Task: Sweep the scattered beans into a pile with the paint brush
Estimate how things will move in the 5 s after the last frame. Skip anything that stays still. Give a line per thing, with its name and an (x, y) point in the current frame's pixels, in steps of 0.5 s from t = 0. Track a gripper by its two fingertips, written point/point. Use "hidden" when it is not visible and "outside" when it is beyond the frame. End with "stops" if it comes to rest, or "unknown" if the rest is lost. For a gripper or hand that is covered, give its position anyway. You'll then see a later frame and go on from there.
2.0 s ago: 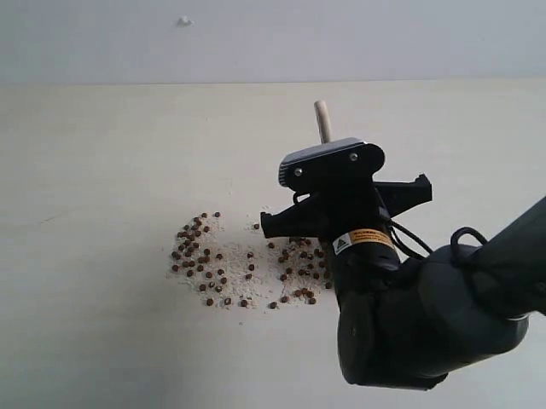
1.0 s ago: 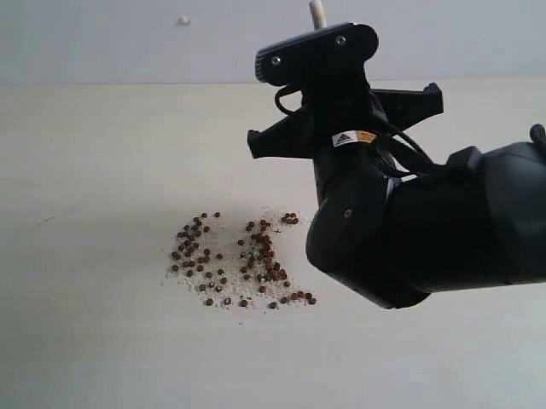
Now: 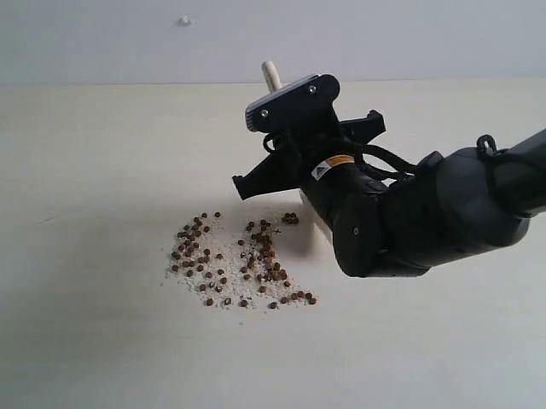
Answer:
wide wooden paint brush: (304, 168) (321, 158) (338, 149) (288, 175) (260, 149) (273, 158) (267, 161) (258, 133) (363, 222) (299, 234) (264, 176)
robot's right gripper: (279, 129)/(288, 125) (243, 129)/(252, 125) (320, 111)/(329, 107) (267, 137)/(275, 133) (235, 116)/(244, 112) (286, 100)/(295, 95) (245, 123)/(253, 118) (233, 100)/(242, 95) (363, 175)/(374, 172) (289, 188)/(300, 188) (275, 149)/(286, 148)

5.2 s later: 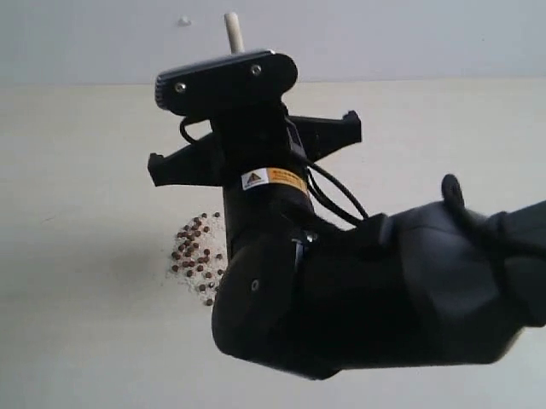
wide wooden paint brush: (250, 153) (177, 177) (157, 209) (190, 208) (232, 192) (175, 166) (162, 175) (184, 179) (209, 165) (191, 81) (224, 101)
brown beans with white grains: (229, 262) (229, 262) (229, 262) (232, 262) (237, 261) (237, 261) (237, 261) (240, 261) (246, 262) stops
robot's right gripper: (239, 100)/(251, 97) (158, 127)/(169, 128) (152, 155)/(162, 157) (194, 164)/(204, 166) (237, 147)/(247, 149) (177, 115)/(188, 117) (161, 120)/(171, 122) (181, 128)/(191, 131) (240, 140)/(249, 141) (173, 57)/(184, 54) (176, 65)/(182, 56)

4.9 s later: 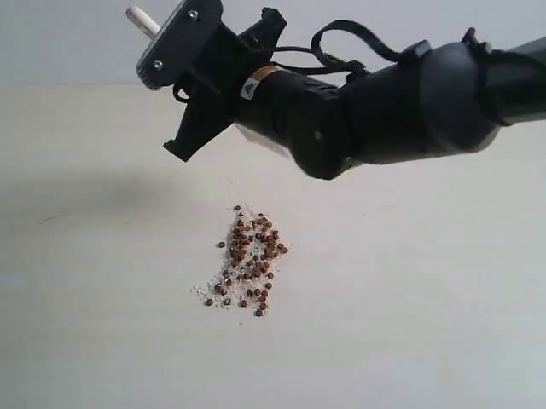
wide wooden paint brush: (224, 98) (227, 112) (219, 132) (229, 168) (231, 181) (226, 136) (206, 173) (212, 240) (224, 249) (231, 217) (226, 195)
robot's right gripper: (181, 70)/(188, 61) (191, 98)/(194, 89) (189, 111)/(190, 103) (198, 170)/(198, 162) (195, 177)/(195, 170) (188, 108)/(189, 100) (150, 159)/(153, 155) (175, 208)/(178, 203) (188, 211)/(192, 206) (203, 174)/(208, 169) (187, 131)/(192, 127)

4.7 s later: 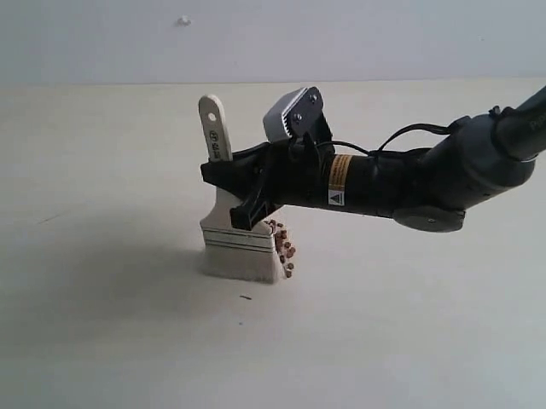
wide wooden paint brush: (235, 204) (220, 189) (204, 174) (168, 184) (196, 188) (224, 181) (215, 162) (251, 164) (285, 200) (289, 202) (271, 198)
robot's right gripper: (202, 170)/(207, 165) (183, 112)/(190, 110) (205, 125)/(215, 125) (161, 139)/(171, 138) (208, 144)/(218, 143) (223, 138)/(233, 137) (209, 117)/(220, 117) (246, 116)/(256, 114) (288, 162)/(298, 160) (289, 158)/(298, 155) (263, 152)/(273, 150)

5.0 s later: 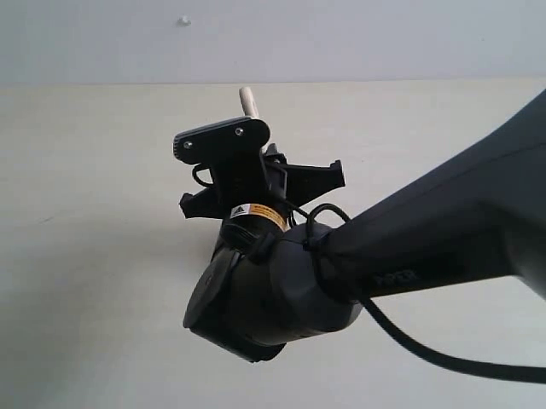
wide wooden paint brush: (271, 198) (274, 181) (277, 164) (276, 160) (268, 172) (271, 159) (320, 81) (446, 83) (395, 92) (383, 154) (394, 226)
robot's right gripper: (263, 152)/(273, 150) (253, 148)/(262, 147) (248, 135)/(259, 133) (284, 107)/(294, 105) (261, 130)/(270, 128) (252, 134)/(261, 132) (307, 64)/(318, 60) (388, 60)/(398, 52) (364, 18)/(367, 6) (315, 170)/(322, 165) (344, 168)/(351, 168)

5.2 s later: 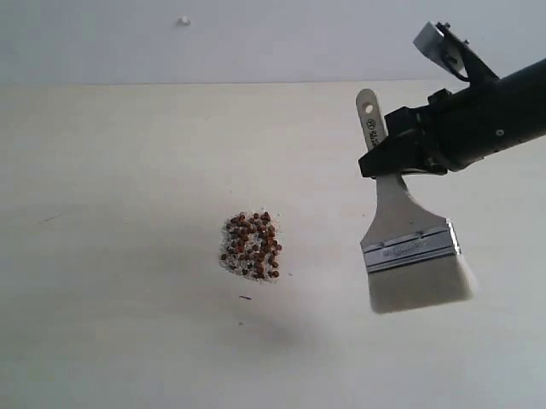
wide wooden paint brush: (405, 220) (377, 252) (383, 266) (383, 276) (380, 283) stops
robot's right gripper: (361, 168)/(367, 170) (343, 206)/(348, 209) (348, 221)/(355, 224) (340, 219)/(370, 232) (360, 180)/(378, 184) (386, 167)/(386, 167) (404, 243)/(404, 243) (404, 243)/(404, 243) (533, 133)/(534, 133) outside outside

